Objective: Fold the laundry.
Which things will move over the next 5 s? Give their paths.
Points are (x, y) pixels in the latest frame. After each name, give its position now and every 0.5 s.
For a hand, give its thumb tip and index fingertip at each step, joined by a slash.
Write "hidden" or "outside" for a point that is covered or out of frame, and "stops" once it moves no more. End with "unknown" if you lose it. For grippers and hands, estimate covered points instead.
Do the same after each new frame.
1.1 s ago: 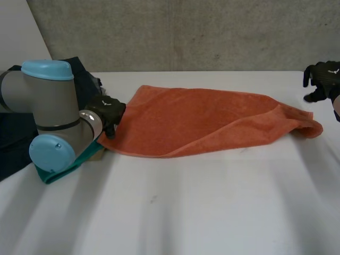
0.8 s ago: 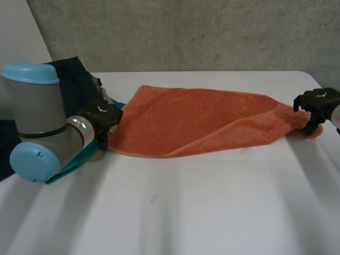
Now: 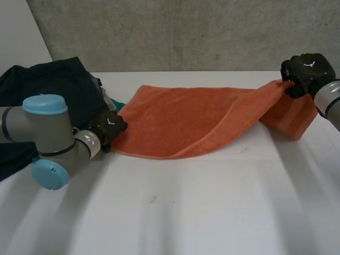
orange towel: (208, 118) (211, 120) (226, 129) (220, 129) (215, 130) (210, 130) (189, 114) (174, 110) (204, 123) (202, 53) (192, 78)
left black-gloved robot hand: (107, 151)/(116, 138) (108, 147)/(115, 138) (95, 105)/(101, 99) (99, 99)/(104, 92) (103, 93)/(107, 85) (107, 87)/(109, 78) (110, 19)/(110, 6) (88, 11)/(88, 1) (76, 111)/(83, 106) (74, 11)/(79, 9) (85, 70)/(88, 63)
right black-gloved robot hand: (287, 92)/(284, 80) (293, 98)/(292, 87) (328, 112)/(322, 103) (314, 121)/(303, 106) (299, 131)/(285, 109) (285, 140)/(266, 112) (248, 145)/(232, 128) (244, 142)/(232, 128) (310, 124)/(294, 112) (314, 16)/(309, 11) (275, 89)/(273, 78)

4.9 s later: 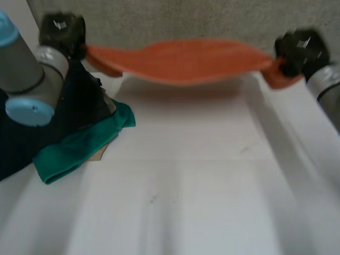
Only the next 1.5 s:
orange towel: (191, 62) (193, 110) (193, 113) (192, 113)
left black-gloved robot hand: (82, 55)/(84, 47) (88, 104)/(93, 97) (84, 107)/(89, 100) (83, 104)/(88, 97)
right black-gloved robot hand: (280, 69)/(278, 56) (276, 131)/(273, 125) (286, 138)/(282, 131) (277, 145)/(274, 128)

